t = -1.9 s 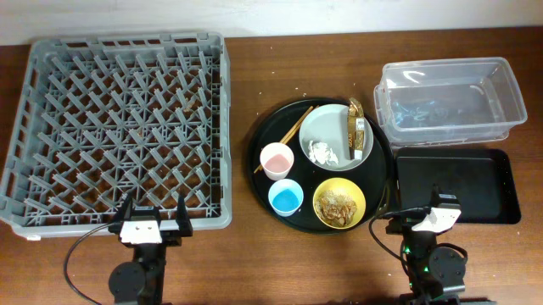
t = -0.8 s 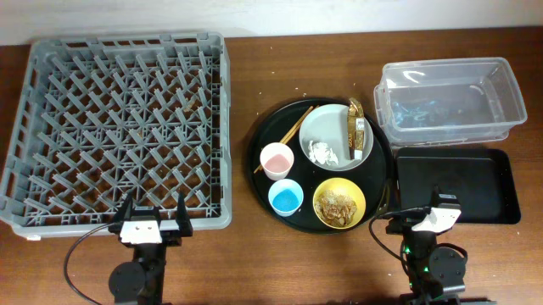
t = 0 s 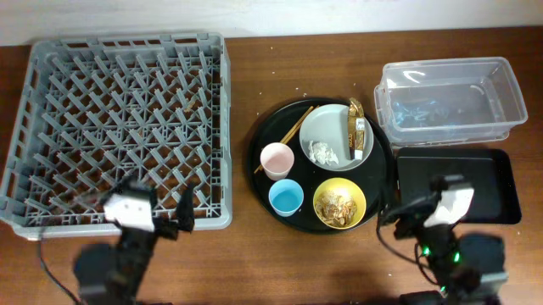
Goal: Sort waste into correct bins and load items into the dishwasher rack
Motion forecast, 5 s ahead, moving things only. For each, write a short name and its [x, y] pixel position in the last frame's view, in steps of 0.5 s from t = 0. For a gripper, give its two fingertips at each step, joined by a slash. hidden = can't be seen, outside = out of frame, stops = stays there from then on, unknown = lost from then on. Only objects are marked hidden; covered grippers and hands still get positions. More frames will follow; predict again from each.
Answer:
gold wrapper: [356, 129] [356, 129] [356, 129] [387, 66] [403, 86] [419, 106] [428, 119] [428, 119] hidden [432, 121] hidden
crumpled white tissue: [322, 153] [322, 153] [322, 153] [322, 153] [322, 153] [322, 153] [330, 158] [418, 100] hidden [437, 105] hidden
blue cup: [286, 197] [286, 197] [286, 197] [286, 197] [286, 197] [286, 197] [286, 197] [286, 197] [286, 197] [286, 197] [267, 146]
robot's left gripper: [140, 171]/[190, 181] [166, 123]/[206, 129] [172, 128]/[209, 132] [172, 128]/[209, 132] [172, 128]/[209, 132] [172, 128]/[209, 132] [172, 128]/[209, 132] [172, 128]/[209, 132] [172, 128]/[209, 132] [178, 143]/[213, 145] [179, 131]/[199, 130]
robot's right gripper: [382, 179]/[427, 175] [348, 124]/[379, 126] [345, 137]/[360, 139] [383, 80]/[383, 80] [405, 86]/[421, 99] [313, 144]/[336, 143] [330, 145]/[331, 145] [409, 70]/[436, 84] [343, 145]/[365, 148] [294, 194]/[311, 188] [302, 166]/[302, 166]

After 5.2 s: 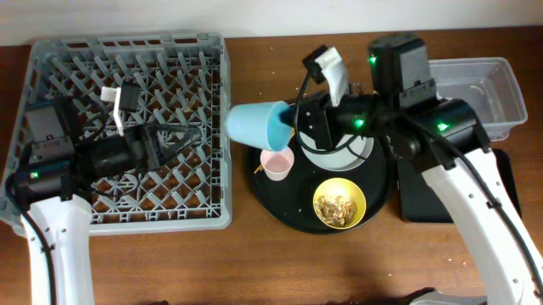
blue cup: [259, 125] [238, 130] [231, 131] [198, 143] [145, 161] [106, 175] [109, 179] [105, 179] [105, 179] hidden [105, 179]
pink cup: [277, 161] [277, 161] [277, 161] [277, 161] [277, 161] [277, 161] [277, 161] [276, 158] [274, 144] [264, 129] [220, 112]
robot's left gripper: [192, 132]/[199, 135] [213, 136]/[212, 145] [220, 137]/[218, 148] [219, 138]/[218, 146] [170, 150]/[190, 144] [91, 179]/[114, 161] [93, 190]/[126, 160] [122, 137]/[155, 121] [173, 120]/[192, 117] [259, 126]/[257, 143] [205, 120]/[221, 123]
robot's right gripper: [282, 117]/[283, 117] [248, 117]/[248, 117] [256, 113]/[256, 113] [234, 126]/[234, 124] [287, 121]/[302, 117] [298, 127]/[320, 124] [298, 130]/[321, 126] [282, 153]/[297, 150] [285, 117]/[285, 117] [268, 118]/[268, 118] [299, 107]/[309, 100]

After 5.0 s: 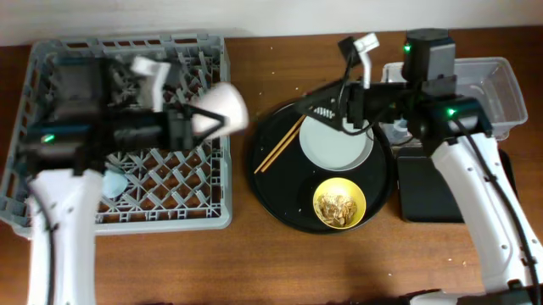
pink cup: [220, 112] [195, 137] [170, 161] [154, 176] [154, 176] [154, 176] [154, 176] [154, 176] [154, 176] [154, 176] hidden
yellow bowl: [339, 203] [339, 203] [339, 203] [341, 202] [376, 184] [436, 162] [433, 171] [381, 182] [339, 192] [330, 199] [328, 201]
food scraps: [336, 208] [336, 208] [336, 208] [338, 208] [377, 192] [440, 180] [456, 196] stops
robot's left gripper: [205, 120]/[221, 123] [133, 171]/[157, 161] [123, 136]/[166, 119] [122, 124]/[170, 116] [123, 124]/[171, 116] [123, 124]/[171, 116] [123, 124]/[171, 116] [123, 124]/[171, 116] [123, 124]/[171, 115] [157, 126]/[203, 127] [257, 130]/[277, 137]
robot's right gripper: [299, 107]/[309, 100] [316, 144]/[345, 144] [324, 163]/[351, 163] [307, 203]/[320, 199] [347, 165]/[348, 165] [441, 143]/[441, 143] [458, 155]/[458, 155] [432, 155]/[432, 155] [304, 205]/[314, 200] [310, 149]/[332, 146] [331, 146]/[364, 148]

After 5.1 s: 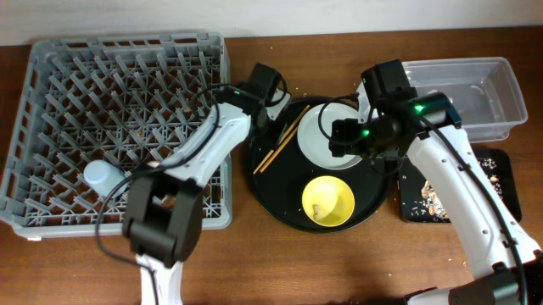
yellow bowl: [328, 201] [327, 201] [336, 199] [342, 196] stops
wooden chopstick: [281, 140] [282, 136] [279, 142] [276, 145] [223, 119] [210, 127] stops
wooden chopstick: [287, 140] [285, 136] [283, 143] [281, 147] [281, 147] [281, 147] [277, 146] [273, 144] [214, 103] [214, 116] [214, 116]
robot's left gripper: [262, 127]/[279, 135] [277, 136]/[283, 139] [271, 132]/[281, 138] [275, 146]/[275, 146] [206, 103]/[207, 103] [209, 122]/[217, 121] [268, 141]/[282, 145] [277, 160]/[277, 160] [214, 106]/[214, 106] [236, 109]/[244, 109] [245, 98]/[257, 101]
robot's right gripper: [331, 146]/[364, 148] [331, 147]/[365, 149] [331, 147]/[365, 150] [331, 147]/[365, 150] [331, 147]/[365, 150] [331, 147]/[365, 149] [331, 147]/[365, 149] [330, 147]/[365, 149] [330, 147]/[365, 149] [330, 147]/[366, 149] [401, 135]/[438, 157]

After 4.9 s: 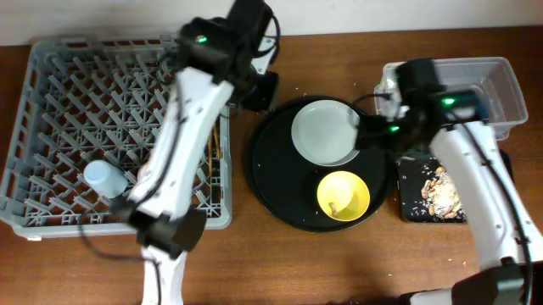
yellow bowl: [344, 196] [344, 196] [269, 173] [143, 134] [100, 120] [112, 122] [119, 124] [119, 124] [119, 124] hidden hidden
pale grey plate: [327, 132] [327, 132] [327, 132] [327, 132] [327, 132] [327, 132] [304, 125] [244, 108] [185, 91] [176, 94] [180, 102]
robot's left gripper: [258, 103]/[267, 104] [296, 154]/[315, 162] [318, 196]/[318, 196] [121, 116]/[121, 116] [86, 136]/[86, 136] [115, 139]/[134, 137] [281, 132]/[300, 134] [267, 133]/[267, 133] [152, 86]/[152, 86] [149, 91]/[149, 91] [145, 113]/[198, 106]
robot's right gripper: [352, 144]/[394, 153] [438, 139]/[469, 169] stops

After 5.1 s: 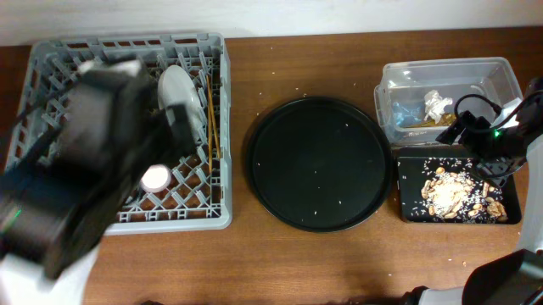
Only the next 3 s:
robot's left gripper: [128, 127]/[187, 116] [86, 171]/[140, 152] [134, 195]/[178, 189] stops
robot's right gripper: [438, 139]/[469, 169] [438, 139]/[469, 169] [438, 139]/[469, 169] [438, 139]/[469, 169] [417, 146]/[467, 151] [392, 182]/[437, 180] [390, 184]/[435, 182]

